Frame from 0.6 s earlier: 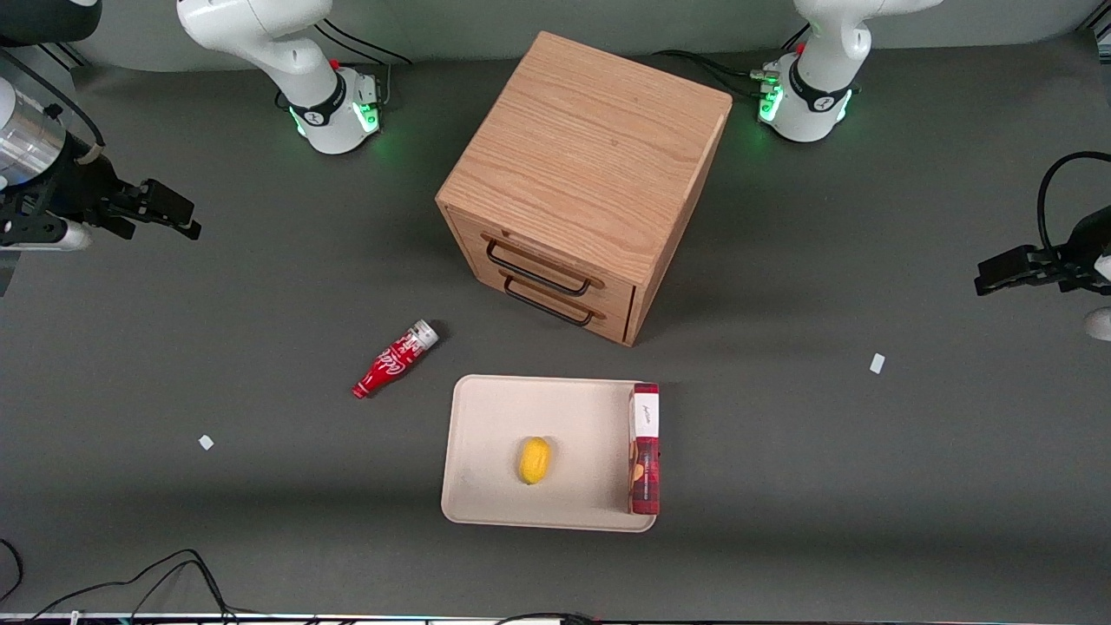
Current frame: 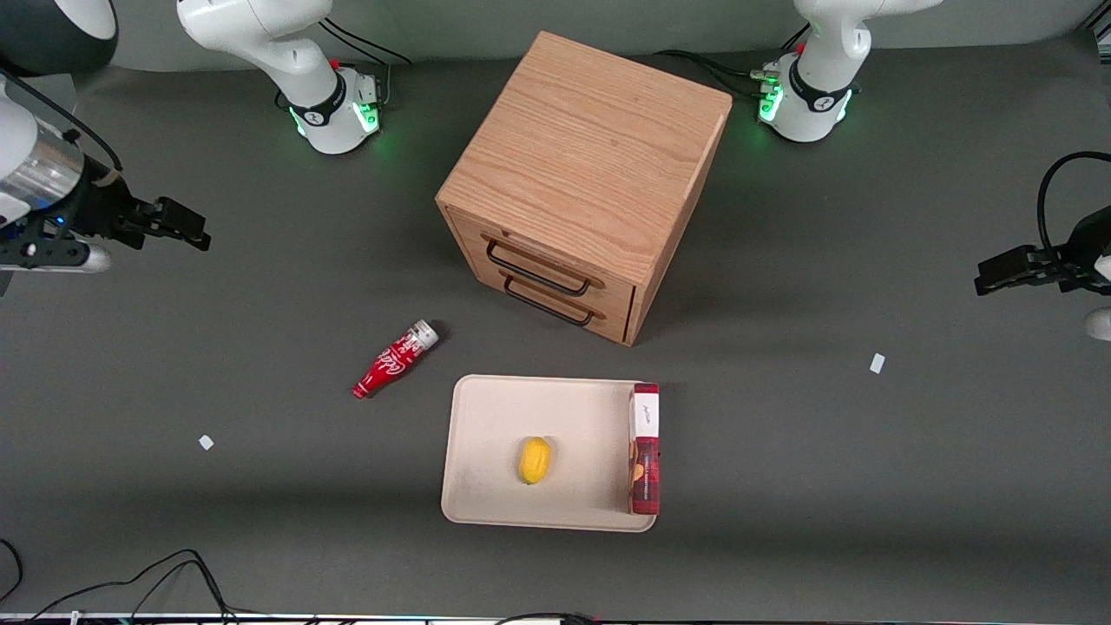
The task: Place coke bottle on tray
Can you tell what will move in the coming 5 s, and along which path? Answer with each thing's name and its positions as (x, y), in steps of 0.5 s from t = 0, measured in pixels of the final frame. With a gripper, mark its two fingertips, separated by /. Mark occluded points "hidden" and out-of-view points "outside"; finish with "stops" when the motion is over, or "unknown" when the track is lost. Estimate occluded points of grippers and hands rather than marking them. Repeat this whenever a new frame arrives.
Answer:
red coke bottle: (398, 358) (398, 358) (398, 358) (398, 358) (398, 358) (398, 357) (381, 363) (348, 378) (329, 401) (385, 447) (450, 468)
gripper: (146, 244)/(207, 245) (232, 288)/(286, 303) (331, 329)/(375, 353) (362, 345)/(398, 372) (373, 347)/(405, 373) (383, 354)/(406, 371) (386, 360)/(406, 374) (339, 376)/(366, 390) (301, 397)/(336, 403) (378, 463)/(413, 458) (442, 476)/(472, 470)

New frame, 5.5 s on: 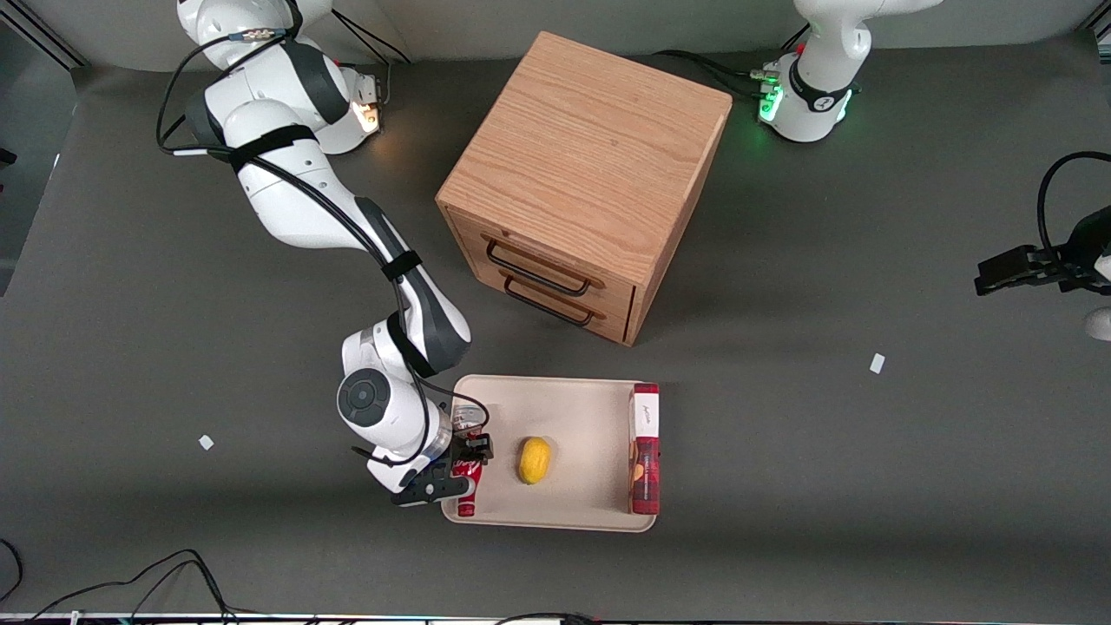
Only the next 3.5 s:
gripper: (457, 466)/(484, 461) (451, 465)/(489, 459) (444, 469)/(490, 463) (388, 466)/(439, 460) (268, 373)/(323, 372) (199, 282)/(254, 283) (143, 250)/(202, 253) (149, 233)/(210, 230)

